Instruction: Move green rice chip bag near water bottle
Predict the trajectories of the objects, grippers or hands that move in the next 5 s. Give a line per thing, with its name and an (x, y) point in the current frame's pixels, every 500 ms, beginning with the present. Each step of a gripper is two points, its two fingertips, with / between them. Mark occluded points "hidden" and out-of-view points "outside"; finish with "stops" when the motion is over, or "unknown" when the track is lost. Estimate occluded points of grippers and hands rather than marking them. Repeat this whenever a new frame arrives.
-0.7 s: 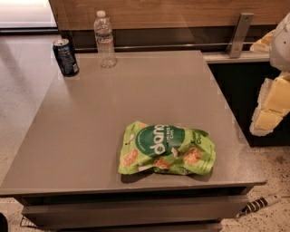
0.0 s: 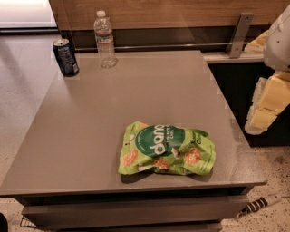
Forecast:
green rice chip bag: (166, 149) (166, 149) (166, 149) (166, 149) (167, 149) (167, 149) (167, 148) (167, 147) (169, 135) (170, 111) (162, 75)
robot gripper with yellow fingers: (252, 132)/(245, 49) (219, 144)/(209, 74) (193, 160)/(185, 94) (173, 178)/(169, 111) (164, 184)/(162, 123) (160, 181)/(160, 129) (159, 176)/(161, 131) (158, 171)/(162, 134) (160, 157)/(164, 122) (161, 133)/(164, 97) (154, 98)/(157, 58)

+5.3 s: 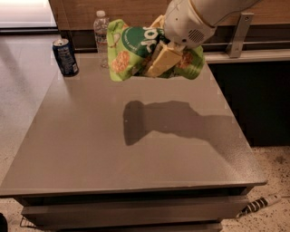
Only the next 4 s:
green rice chip bag: (155, 51) (157, 39) (159, 38) (160, 36) (161, 35) (154, 34) (147, 32) (142, 32) (141, 33)
robot gripper with yellow fingers: (149, 75)/(150, 33) (151, 63)/(152, 22) (152, 60)/(155, 22) (154, 56)/(157, 23) (155, 52)/(159, 24) (148, 50)/(153, 23) (142, 49)/(147, 23) (137, 48)/(142, 23) (136, 49)/(141, 24)

